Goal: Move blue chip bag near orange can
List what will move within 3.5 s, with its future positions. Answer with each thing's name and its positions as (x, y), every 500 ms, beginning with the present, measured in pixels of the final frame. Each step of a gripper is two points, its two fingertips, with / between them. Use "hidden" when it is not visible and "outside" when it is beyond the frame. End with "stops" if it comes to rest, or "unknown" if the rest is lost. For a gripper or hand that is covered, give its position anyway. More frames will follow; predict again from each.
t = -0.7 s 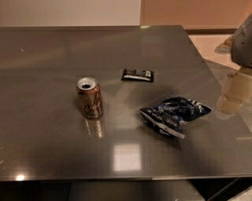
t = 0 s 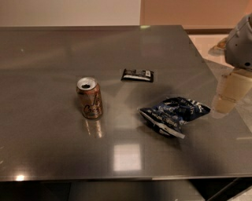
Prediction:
blue chip bag: (175, 117) (175, 117) (175, 117) (175, 117) (175, 117) (175, 117) (178, 117) (131, 122)
robot gripper: (217, 116)/(210, 52) (207, 121)/(198, 61) (200, 126)/(189, 71) (197, 132)/(183, 78) (190, 128)/(180, 90) (184, 118)/(180, 102) (185, 112)/(181, 103) (144, 117)/(135, 97)

